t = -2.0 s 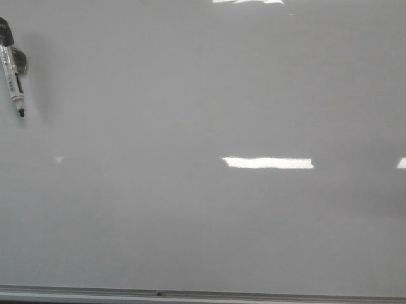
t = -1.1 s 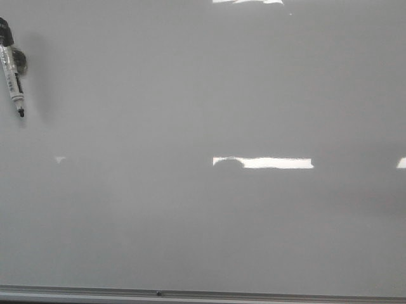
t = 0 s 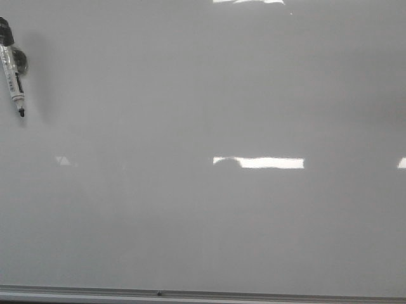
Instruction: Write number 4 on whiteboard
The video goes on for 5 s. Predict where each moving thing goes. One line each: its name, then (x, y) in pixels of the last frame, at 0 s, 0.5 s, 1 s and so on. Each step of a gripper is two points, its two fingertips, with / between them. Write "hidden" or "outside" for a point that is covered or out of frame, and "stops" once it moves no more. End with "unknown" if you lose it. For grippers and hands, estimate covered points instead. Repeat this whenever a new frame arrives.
black whiteboard marker with taped magnet: (12, 66) (12, 66) (12, 66) (12, 66) (12, 66) (12, 66) (12, 66) (7, 66) (22, 58) (73, 39) (125, 19)
left gripper: outside outside outside outside outside (25, 75)/(20, 42) (29, 85)/(29, 56) (14, 90)/(25, 60) (18, 89)/(32, 60) (57, 79)/(72, 53) (96, 69)/(113, 46)

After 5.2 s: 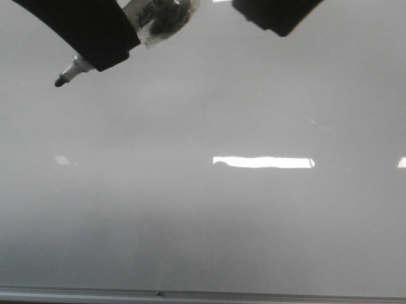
black whiteboard marker with taped magnet: (147, 11) (150, 10) (153, 8) (263, 4) (317, 21) (323, 49) (289, 27) (296, 27) (279, 74) (315, 69) (306, 47)
right gripper: (280, 32)/(247, 14) (248, 19)/(225, 8) (215, 7)/(202, 1) outside outside (345, 58)/(335, 36) (300, 33)/(293, 14) (305, 35)/(299, 15) (289, 92)/(279, 40) (327, 88)/(318, 31) (315, 68)/(310, 12)

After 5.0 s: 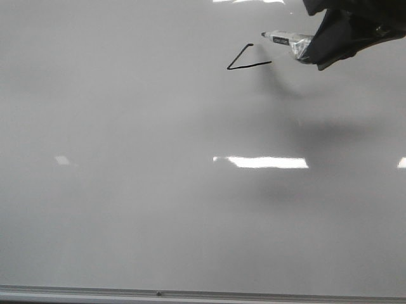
black whiteboard marker with taped magnet: (306, 44) (293, 107) (307, 67) (386, 23) (387, 27) (385, 28) (337, 19) (246, 2) hidden hidden (3, 31)
left gripper: outside outside outside outside (330, 65)/(359, 32) (336, 69)/(362, 40) (290, 52)/(310, 30) (195, 15)/(208, 3) outside outside outside
right gripper: (316, 65)/(311, 9) (305, 130)/(291, 76) (324, 95)/(320, 18) outside outside outside outside (283, 6)/(279, 0) outside outside outside

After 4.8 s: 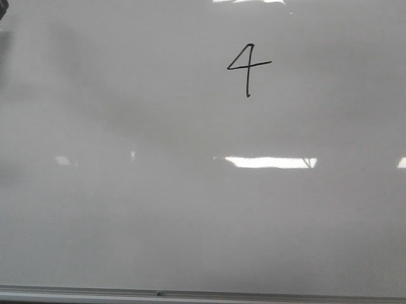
black whiteboard marker with taped magnet: (1, 11) (6, 56) (4, 75) stops
left gripper: outside (5, 82)/(15, 68) (13, 92)/(17, 77) outside outside outside outside outside outside outside outside

